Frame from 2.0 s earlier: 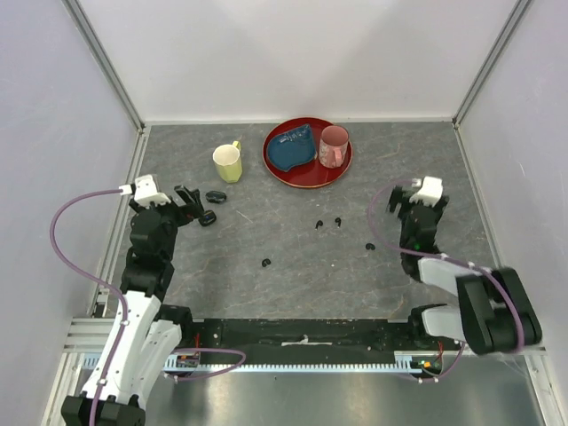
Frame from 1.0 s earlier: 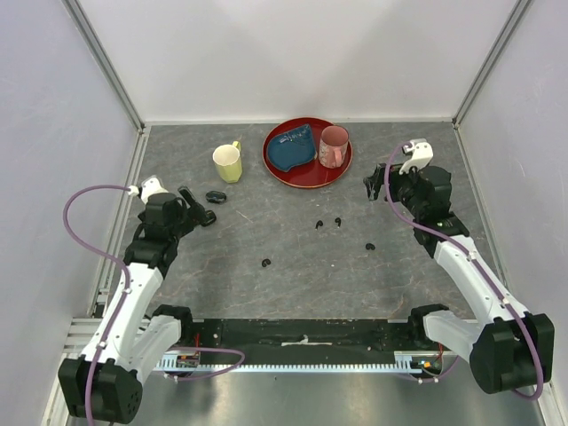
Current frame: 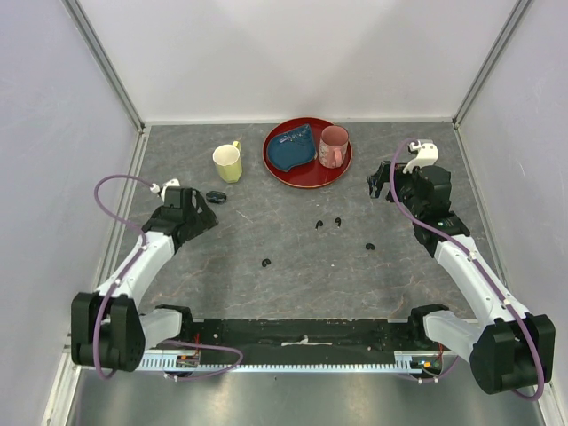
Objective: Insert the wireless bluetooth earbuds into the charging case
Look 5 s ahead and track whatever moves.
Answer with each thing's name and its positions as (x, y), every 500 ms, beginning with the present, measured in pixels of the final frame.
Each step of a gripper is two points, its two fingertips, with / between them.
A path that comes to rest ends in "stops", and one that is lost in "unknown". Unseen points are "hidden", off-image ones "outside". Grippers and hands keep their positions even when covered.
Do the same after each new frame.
black earbud charging case: hidden (207, 218) (207, 218) (214, 219) (221, 220) (227, 221) hidden hidden hidden (296, 248) (296, 248)
robot's left gripper: (187, 234)/(211, 221) (190, 220)/(215, 208) (195, 224)/(218, 215) (197, 222)/(216, 215) (199, 220)/(215, 214) (228, 219)/(244, 217) (271, 218)/(286, 222) (289, 241)/(303, 249) (289, 242)/(306, 252) (284, 228)/(305, 240) (248, 216)/(274, 223)
robot's right gripper: (371, 178)/(399, 178) (374, 177)/(402, 178) (376, 176)/(405, 178) (377, 176)/(406, 178) (377, 176)/(406, 178) (373, 180)/(401, 182) (378, 182)/(406, 186) (387, 191)/(417, 197) (385, 193)/(414, 198) (377, 196)/(406, 199) (354, 212)/(379, 212)

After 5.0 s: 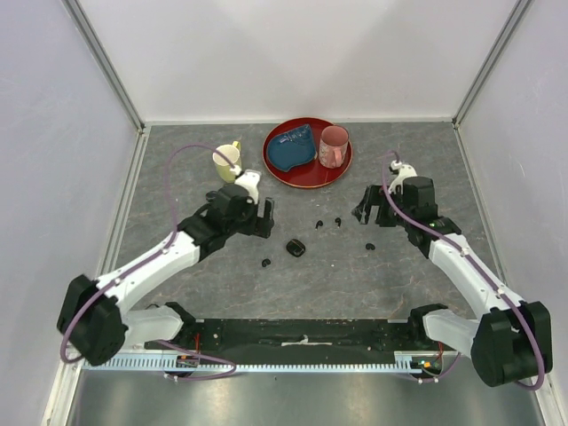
robot's left gripper: (247, 216)/(274, 223) (230, 216)/(257, 219) (225, 218)/(252, 219) (225, 219)/(252, 220) (224, 223)/(252, 223) (223, 224)/(251, 223) (223, 224)/(250, 223) (223, 224)/(250, 223) (213, 220)/(241, 220) (206, 226)/(235, 224) (213, 215)/(242, 213)
robot's right gripper: (354, 212)/(379, 212) (340, 210)/(367, 205) (319, 220)/(341, 209) (304, 248)/(320, 233) (297, 256)/(312, 241) (292, 255)/(307, 239) (290, 256)/(305, 240) (291, 255)/(303, 243) (292, 253)/(301, 244) (290, 248)/(300, 238) (290, 244)/(299, 234)

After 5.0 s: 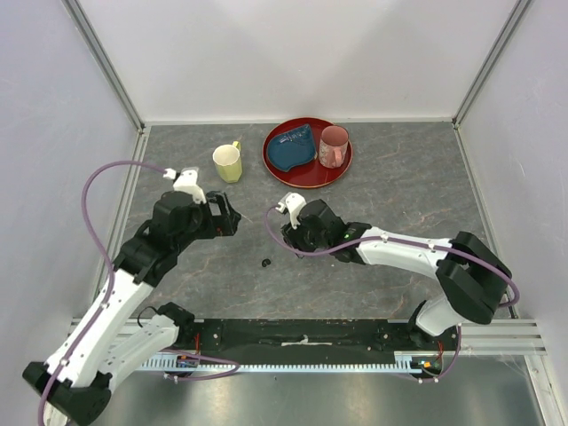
black earbud charging case: hidden hidden hidden (289, 228) (289, 228) (289, 228) (289, 228) (289, 224) (277, 213) (260, 199) (260, 184)
robot's left gripper: (210, 217)/(239, 215) (240, 202)/(262, 203) (265, 210)/(277, 216) (278, 218)/(288, 223) (286, 225)/(293, 229) (294, 229)/(297, 231) (294, 231)/(296, 231) (291, 227)/(294, 228) (272, 208)/(275, 210) (261, 197)/(265, 200) (263, 178)/(267, 181)
robot's right gripper: (290, 245)/(299, 235) (289, 236)/(298, 224) (287, 235)/(295, 222) (287, 236)/(294, 223) (286, 237)/(294, 223) (287, 237)/(294, 223) (287, 236)/(295, 222) (284, 235)/(300, 212) (305, 212)/(329, 196) (313, 199)/(335, 199) (327, 176)/(341, 193)

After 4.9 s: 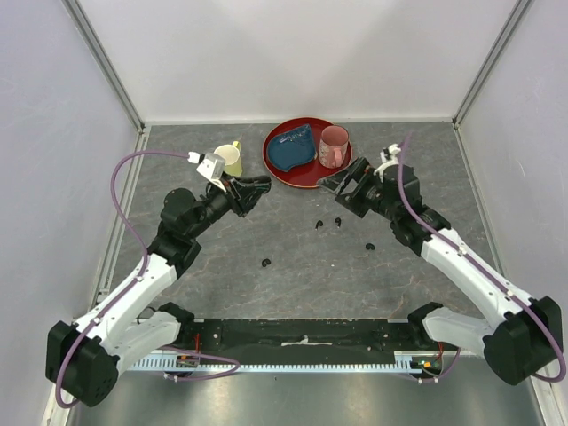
black earbud charging case: (262, 183) (255, 191) (255, 202) (264, 206) (277, 211) (284, 212) (283, 211) stops
robot's left gripper: (263, 181)/(268, 183) (256, 188)/(260, 192) (257, 200)/(261, 205) (265, 203)/(268, 208) (284, 213)/(287, 219) (286, 208)/(289, 214) (286, 207)/(289, 213) (287, 208)/(290, 214) (288, 202)/(294, 214) stops
robot's right gripper: (321, 182)/(337, 197) (345, 180)/(359, 198) (330, 197)/(339, 216) (316, 194)/(321, 216) (289, 199)/(294, 223) (282, 204)/(283, 224) (280, 205)/(280, 221) (281, 205)/(281, 219) (283, 203)/(283, 216) stops

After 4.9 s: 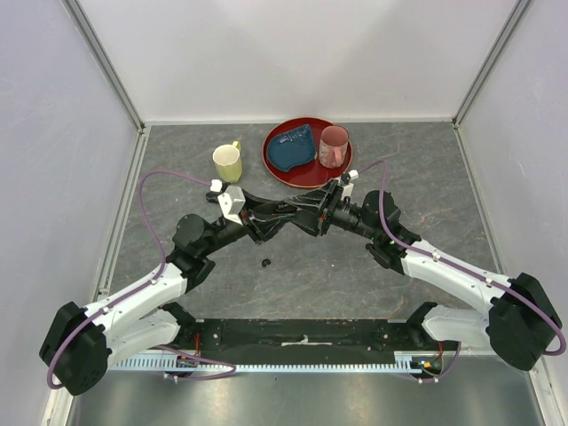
black earbud charging case: (287, 209) (287, 209) (287, 209) (288, 208) (289, 208) (289, 208) (289, 208) (276, 214) (282, 224) (285, 228) (285, 229)
robot's left gripper: (290, 204)/(295, 214) (291, 204)/(294, 211) (290, 207)/(294, 214) (291, 205)/(295, 213) (292, 205)/(295, 211) (292, 204)/(296, 212) (293, 205)/(296, 210) (280, 212)/(283, 218) (284, 222)/(287, 227) (289, 228)/(292, 234) (292, 227)/(294, 233)
robot's right gripper: (285, 202)/(284, 214) (285, 201)/(284, 214) (286, 203)/(284, 216) (287, 202)/(285, 216) (287, 202)/(285, 216) (287, 202)/(285, 216) (287, 201)/(285, 215) (288, 201)/(293, 220) (303, 213)/(320, 220) (299, 222)/(320, 223) (293, 232)/(314, 230)

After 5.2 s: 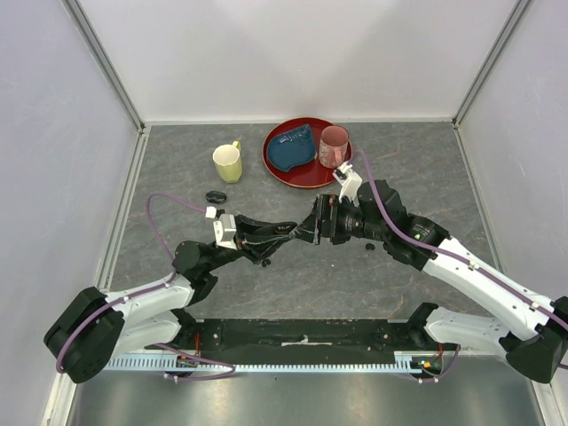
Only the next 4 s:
black earbud charging case: (286, 229) (282, 228) (279, 228) (275, 231) (269, 234) (266, 236) stops
robot's left gripper: (291, 227)/(293, 234) (287, 227)/(289, 234) (286, 231)/(288, 239) (281, 232)/(283, 240) (274, 235)/(276, 242) (271, 237)/(274, 245) stops
robot's right gripper: (292, 233)/(313, 231) (288, 231)/(308, 230) (285, 222)/(302, 223) (294, 211)/(309, 210) (342, 193)/(370, 200) (338, 211)/(364, 215) (337, 218)/(353, 220) (334, 216)/(348, 217) (336, 216)/(348, 217)

